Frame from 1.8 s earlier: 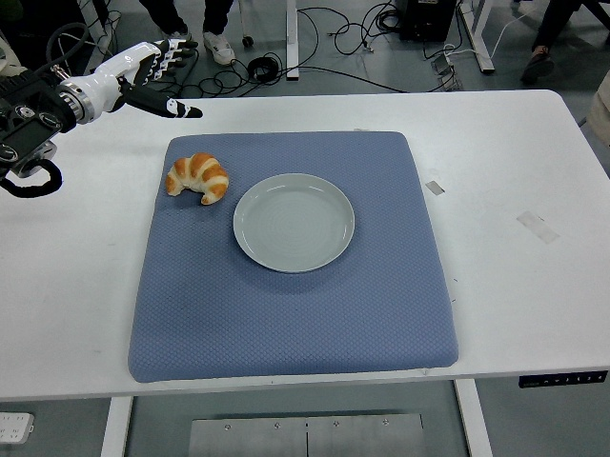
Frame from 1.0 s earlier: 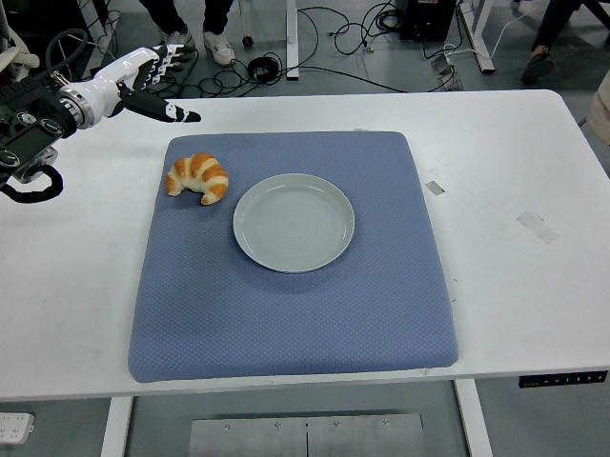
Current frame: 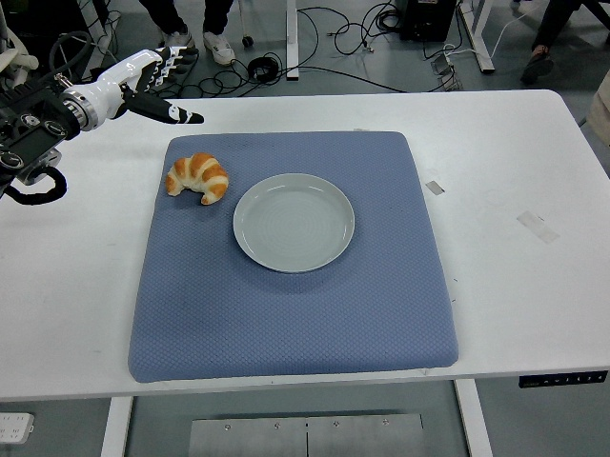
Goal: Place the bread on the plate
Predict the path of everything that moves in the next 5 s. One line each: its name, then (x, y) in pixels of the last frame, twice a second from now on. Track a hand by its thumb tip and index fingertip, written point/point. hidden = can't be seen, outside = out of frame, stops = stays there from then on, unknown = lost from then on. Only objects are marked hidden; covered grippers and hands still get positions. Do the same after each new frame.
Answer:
black and white robot hand: (202, 120)/(197, 51) (205, 126)/(200, 57) (206, 126)/(201, 57) (208, 105)/(205, 34) (208, 76)/(207, 6) (200, 85)/(206, 20) (194, 121)/(215, 55) (176, 141)/(202, 80) (190, 168)/(214, 109) (194, 186)/(217, 129) (197, 195)/(218, 142)

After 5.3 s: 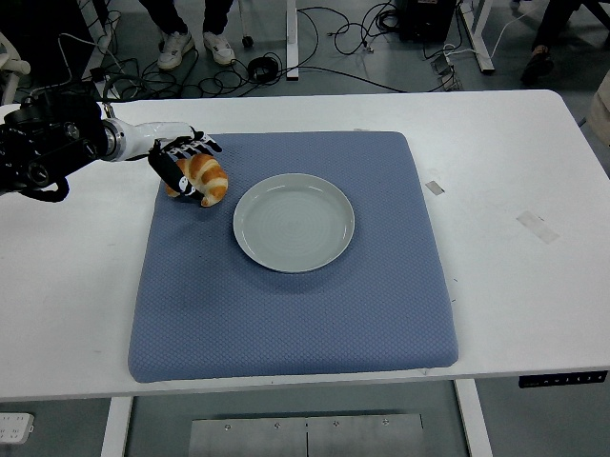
croissant: (198, 178) (199, 188) (201, 181) (209, 163) (257, 158) (284, 180) (292, 199) (300, 207) (305, 208) stops
black and white robot hand: (200, 197)/(221, 149) (206, 190)/(223, 165) (207, 181)/(220, 161) (216, 162)/(228, 142) (263, 157)/(278, 138) (291, 179)/(307, 161) (299, 196)/(316, 179) (304, 205)/(324, 183) (303, 210)/(328, 176) (301, 195)/(327, 151) (287, 166)/(310, 118)

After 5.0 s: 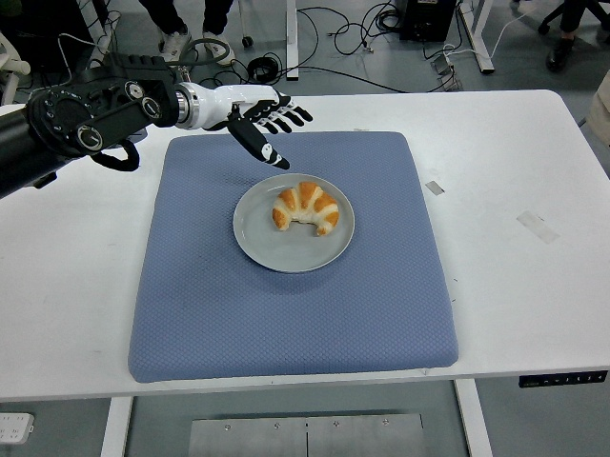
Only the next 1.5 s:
black and white robot hand: (288, 167)/(311, 119) (275, 148)/(296, 99) (266, 144)/(285, 94) (267, 143)/(285, 93)

